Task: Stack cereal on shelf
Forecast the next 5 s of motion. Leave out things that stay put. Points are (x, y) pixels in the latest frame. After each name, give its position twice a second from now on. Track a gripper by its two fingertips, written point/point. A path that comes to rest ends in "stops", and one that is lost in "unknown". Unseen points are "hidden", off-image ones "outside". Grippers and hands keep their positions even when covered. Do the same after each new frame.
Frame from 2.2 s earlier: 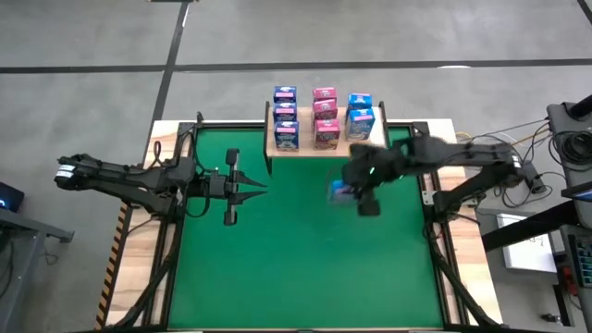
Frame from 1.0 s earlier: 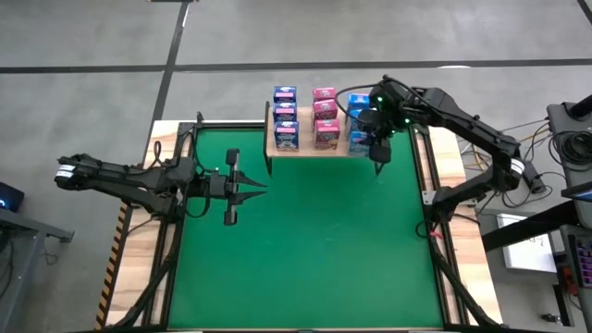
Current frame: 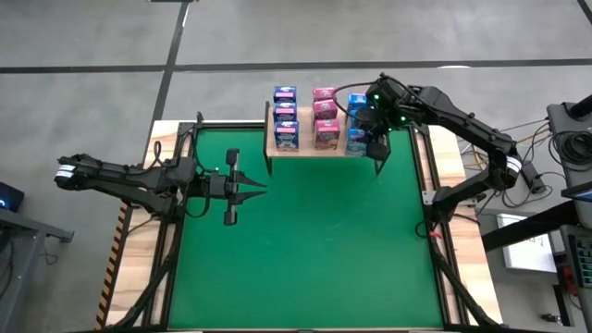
robot's left gripper: (268, 188)/(267, 191) (268, 188)/(267, 191) (268, 188)/(267, 191) (268, 187)/(267, 191) (268, 188)/(267, 191) (268, 188)/(267, 191) (268, 188)/(267, 191) (267, 188)/(267, 191) (268, 188)/(267, 191) (251, 188)/(251, 191) (229, 185)/(229, 188)
robot's right gripper: (356, 140)/(356, 132) (357, 138)/(358, 126) (358, 129)/(360, 116) (350, 118)/(351, 114) (346, 126)/(346, 125) (348, 127)/(348, 126) (350, 128)/(350, 128) (353, 126)/(353, 126) (382, 122)/(382, 122) (372, 128)/(372, 128) (371, 162)/(371, 161)

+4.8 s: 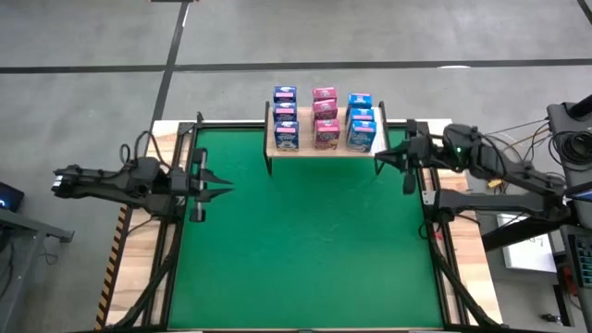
robot's left gripper: (235, 185)/(235, 188) (228, 176)/(228, 178) (228, 179)/(228, 182) stops
robot's right gripper: (373, 154)/(373, 154) (366, 166)/(366, 166) (361, 179)/(361, 179) (374, 183)/(374, 182) (383, 186)/(383, 185) (383, 190)/(383, 190) (377, 193)/(376, 192) stops

